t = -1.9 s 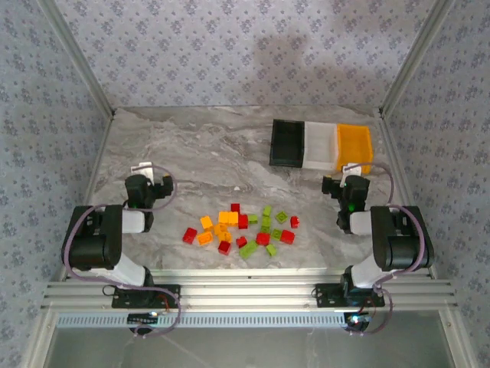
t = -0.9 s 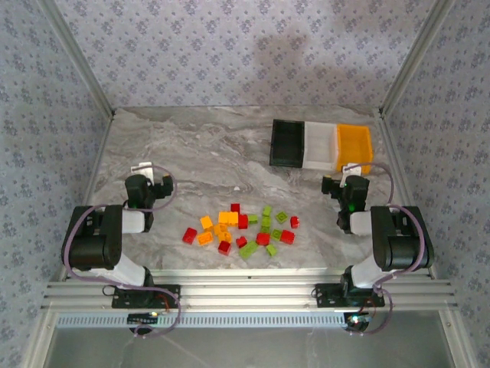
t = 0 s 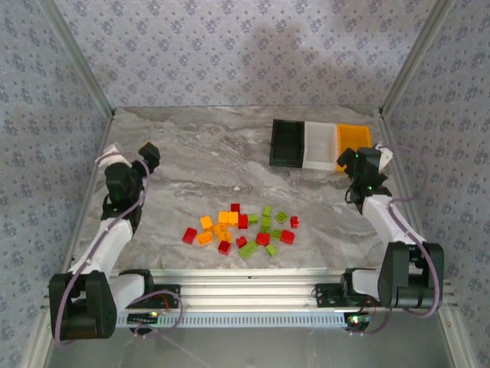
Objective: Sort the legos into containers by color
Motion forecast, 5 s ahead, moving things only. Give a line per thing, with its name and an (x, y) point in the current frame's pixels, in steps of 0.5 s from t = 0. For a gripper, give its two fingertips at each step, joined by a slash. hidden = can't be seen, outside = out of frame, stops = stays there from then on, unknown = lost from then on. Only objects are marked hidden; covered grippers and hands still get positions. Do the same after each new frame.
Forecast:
black bin: (287, 143) (287, 143) (284, 144) (258, 151) (216, 170) (211, 173) stops
white bin: (320, 146) (320, 146) (317, 147) (292, 155) (250, 169) (247, 172) stops
orange bin: (354, 148) (354, 148) (352, 149) (326, 159) (286, 169) (282, 172) stops
robot's left gripper: (127, 159)/(147, 144) (153, 166)/(168, 148) (168, 181)/(182, 166) (178, 192)/(192, 179) (170, 199)/(185, 186) (168, 207)/(184, 193) (168, 211)/(185, 197) (166, 218)/(184, 203) (167, 222)/(185, 207) (167, 222)/(185, 207) (164, 227)/(182, 210)
robot's right gripper: (350, 155)/(372, 172) (332, 147)/(352, 156) (332, 153)/(339, 156) (301, 164)/(306, 165) (265, 178)/(270, 179) (261, 182)/(266, 182) (257, 177)/(272, 177) (287, 208)/(305, 210) (290, 214)/(303, 216) (295, 219)/(300, 220) (281, 177)/(287, 178)

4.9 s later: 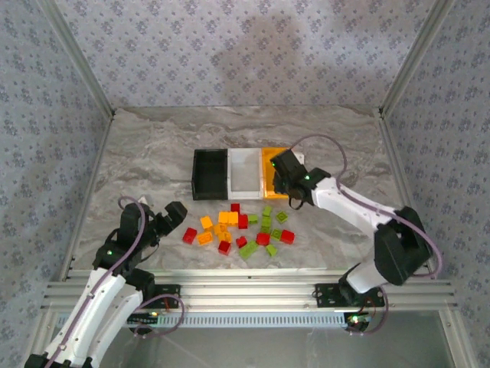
orange lego brick: (206, 222) (206, 222) (206, 222) (206, 222) (207, 224) (207, 225) (204, 202) (208, 186) (211, 171) (213, 162) (213, 163)
robot's left gripper: (165, 224)/(183, 208) (163, 236)/(181, 221) (170, 245)/(188, 235) (183, 230)/(203, 226) (195, 219)/(212, 216) (202, 220)/(210, 218) (199, 194)/(207, 192) (201, 171)/(208, 169) (200, 164)/(217, 159) (200, 190)/(224, 185) (187, 211)/(210, 203)
robot's right gripper: (282, 182)/(288, 183) (276, 163)/(290, 165) (277, 179)/(292, 181) (280, 187)/(295, 189) (284, 187)/(299, 190) (290, 186)/(305, 190) (293, 190)/(308, 194) (297, 193)/(312, 197) (294, 199)/(310, 203) (282, 227)/(301, 229) (282, 233)/(300, 237)

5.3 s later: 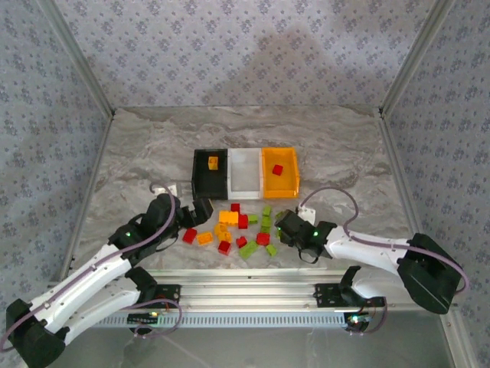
red lego brick: hidden hidden (296, 243) hidden hidden hidden (277, 176) stops
green lego brick: (279, 233) (285, 225) hidden hidden (283, 233) (283, 233) (283, 233) hidden hidden (283, 233) (283, 233)
robot's left gripper: (185, 212)/(208, 204) (183, 213)/(207, 205) (183, 215)/(206, 207) (181, 217)/(204, 209) (180, 219)/(203, 210) (179, 219)/(202, 210) (179, 222)/(202, 213) (178, 224)/(201, 215) stops
robot's right gripper: (287, 233)/(300, 235) (293, 225)/(304, 228) (292, 232)/(310, 236) (295, 235)/(313, 239) (304, 240)/(316, 244) (286, 195)/(295, 197) (274, 166)/(287, 168) (272, 178)/(290, 181) (266, 245)/(284, 242) (267, 248)/(278, 246) (262, 224)/(268, 223)

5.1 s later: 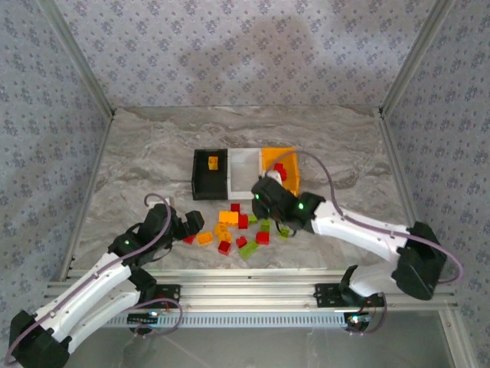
orange lego brick: (204, 238) (204, 238) (204, 238) (204, 239) (204, 240) (196, 245) (179, 255) (179, 255) hidden hidden hidden
red lego brick: (189, 235) (189, 235) (189, 235) hidden hidden hidden hidden hidden hidden hidden (162, 237)
robot's left gripper: (176, 228)/(199, 218) (177, 229)/(200, 219) (182, 227)/(203, 220) (192, 233)/(212, 231) (196, 233)/(215, 232) (199, 232)/(211, 232) (196, 223)/(216, 222) (168, 244)/(196, 239) (169, 259)/(191, 254) (171, 257)/(185, 255) (197, 210)/(210, 208)
robot's right gripper: (258, 204)/(264, 204) (244, 170)/(253, 170) (238, 170)/(255, 169) (257, 196)/(274, 196) (261, 196)/(279, 197) (264, 196)/(282, 197) (265, 196)/(284, 198) (267, 201)/(286, 203) (270, 201)/(288, 203) (272, 203)/(291, 205) (274, 202)/(292, 204)

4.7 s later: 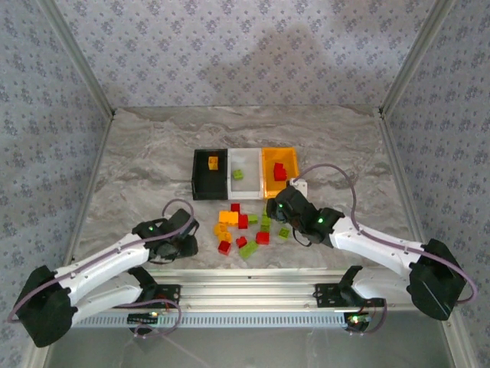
red lego brick: hidden (162, 237) (162, 237) hidden hidden hidden hidden hidden hidden hidden (273, 176)
robot's left gripper: (178, 250)/(191, 247) (204, 187)/(216, 184) (207, 168)/(225, 164) (186, 187)/(210, 180) (152, 243)/(176, 230) (157, 239)/(171, 232) (165, 235)/(176, 230) (233, 180)/(245, 178) (265, 159)/(283, 158) (257, 160)/(281, 158) (194, 210)/(222, 207)
robot's right gripper: (273, 203)/(291, 206) (276, 202)/(294, 205) (281, 200)/(300, 204) (284, 202)/(303, 206) (287, 203)/(305, 208) (287, 202)/(306, 207) (288, 202)/(306, 207) (289, 203)/(307, 208) (292, 205)/(311, 210) (289, 212)/(308, 217) (280, 229)/(299, 231)

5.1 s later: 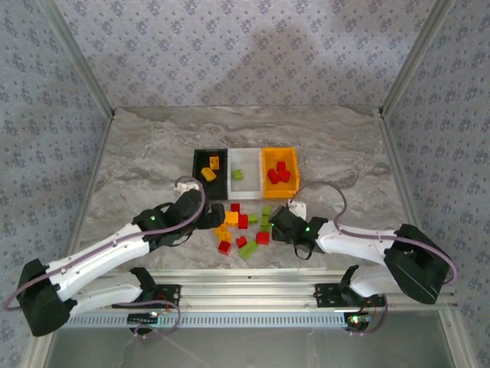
red lego brick: (224, 247) (224, 247) (224, 247) (224, 247) (224, 247) hidden hidden hidden hidden (284, 184) (284, 184)
robot's left gripper: (191, 212)/(219, 209) (179, 220)/(206, 214) (177, 228)/(203, 222) (176, 229)/(201, 222) (185, 235)/(207, 232) (213, 240)/(233, 245) (219, 242)/(228, 244) (240, 203)/(249, 204) (274, 162)/(282, 163) (275, 154)/(295, 157) (240, 184)/(267, 188)
robot's right gripper: (279, 229)/(299, 230) (284, 229)/(292, 230) (267, 203)/(273, 203) (242, 170)/(250, 170) (241, 171)/(259, 170) (267, 196)/(285, 197) (274, 197)/(293, 199) (284, 207)/(302, 210) (289, 213)/(307, 217) (290, 215)/(308, 219) (284, 217)/(303, 221)

